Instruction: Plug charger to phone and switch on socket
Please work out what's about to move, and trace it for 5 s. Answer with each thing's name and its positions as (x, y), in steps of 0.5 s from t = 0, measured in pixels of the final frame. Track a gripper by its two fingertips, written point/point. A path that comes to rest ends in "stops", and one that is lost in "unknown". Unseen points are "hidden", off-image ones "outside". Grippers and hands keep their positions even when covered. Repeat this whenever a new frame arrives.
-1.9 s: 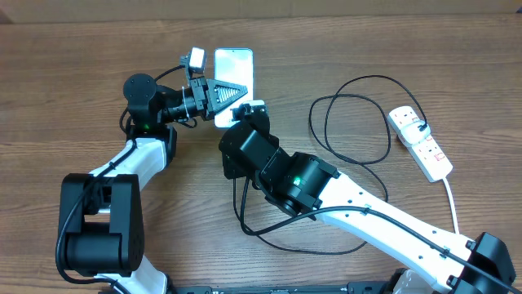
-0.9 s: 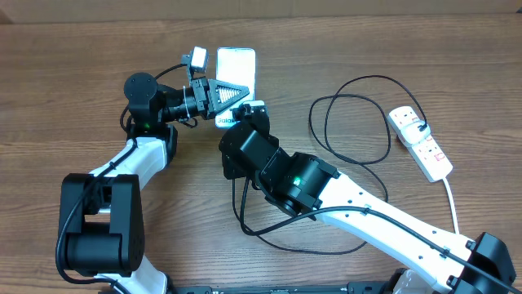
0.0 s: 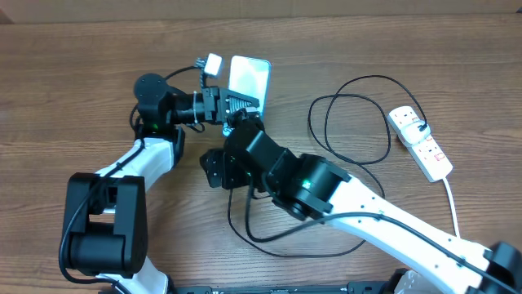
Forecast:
blue-screen Galaxy smartphone: (246, 96) (257, 110) (269, 119) (266, 154) (262, 166) (253, 163) (253, 155) (256, 153) (260, 151) (261, 152) (254, 155)
black charging cable: (334, 163) (337, 166) (340, 169) (337, 174) stops
robot's left gripper: (260, 104)/(260, 104) (270, 112)/(270, 111) (286, 116)/(286, 116) (275, 159)/(275, 159) (269, 172)/(270, 172) (259, 168)/(260, 167) (259, 158)/(259, 158) (265, 152)/(266, 152) (267, 157)/(270, 155) (266, 158)/(276, 151) (254, 160)/(271, 142)
robot's right gripper: (207, 159)/(242, 153) (277, 144)/(327, 142) (296, 144)/(345, 149) (260, 148)/(304, 154) (274, 160)/(320, 166) (284, 143)/(331, 152) (279, 79)/(325, 95) (258, 82)/(306, 95) (274, 104)/(323, 112) (354, 115)/(396, 139) (389, 126)/(426, 158)

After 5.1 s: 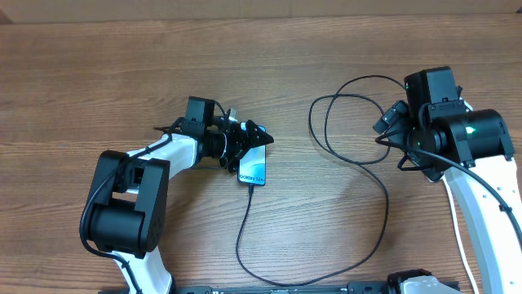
robot's left gripper: (254, 160)/(271, 142) (242, 166)/(267, 147) (221, 158)/(252, 146) (204, 136)/(239, 127) (168, 106)/(211, 100) (125, 147)/(177, 140) (104, 141)/(157, 127) (124, 105)/(174, 90) (72, 179)/(129, 159) (43, 243)/(102, 217) (39, 247)/(99, 220)
robot's right gripper: (388, 126)/(425, 158) (396, 135)/(432, 168) (398, 142)/(433, 175) (411, 145)/(429, 161) (428, 151)/(428, 151) (463, 152)/(463, 152) (444, 152)/(444, 152) (445, 142)/(445, 142) (449, 147)/(449, 147) (434, 149)/(434, 149) (450, 122)/(450, 122)

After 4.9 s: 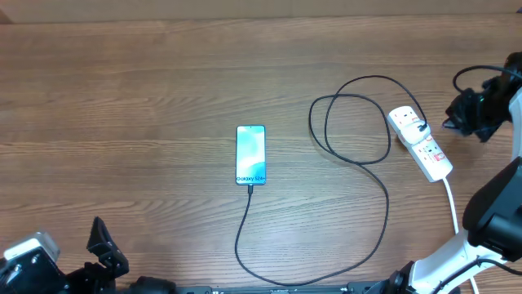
robot's left gripper: (39, 247)/(99, 220) (36, 250)/(96, 221) outside/(69, 263) outside outside outside outside outside outside outside outside/(68, 291)
robot's right gripper: (447, 124)/(447, 124) (454, 124)/(454, 124) (451, 125)/(451, 125) (446, 133)/(446, 133) (437, 137)/(437, 137) (431, 136)/(431, 136) (430, 138)/(430, 138) (427, 141)/(427, 141) (433, 132)/(433, 132) outside (485, 31)/(487, 31)

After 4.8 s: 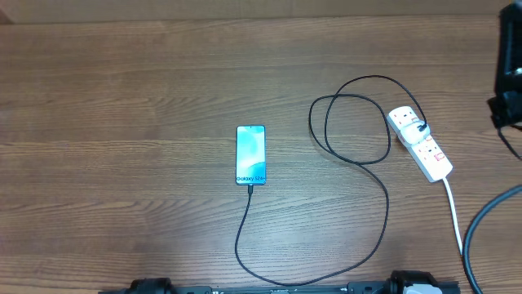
robot's left gripper: outside (30, 284)/(69, 250) (92, 191)/(127, 172) (122, 169)/(155, 159) (129, 175)/(162, 163) (129, 180)/(162, 166) (129, 180)/(162, 166) (125, 181)/(157, 166) (125, 181)/(157, 166) (124, 179)/(162, 168) (129, 176)/(172, 171)
robot's right gripper: (511, 11)/(514, 11) (481, 36)/(482, 36) (476, 32)/(481, 32) (473, 29)/(479, 29) (472, 29)/(478, 30) (488, 55)/(496, 54) outside outside outside outside outside

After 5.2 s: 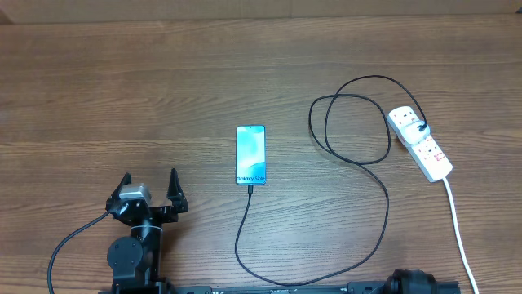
robot's right gripper: outside outside outside outside (466, 291)/(497, 254) (405, 163)/(431, 160) (381, 161)/(405, 171) (383, 161)/(407, 172) (376, 162)/(412, 165) (389, 160)/(426, 166) (384, 162)/(426, 164)

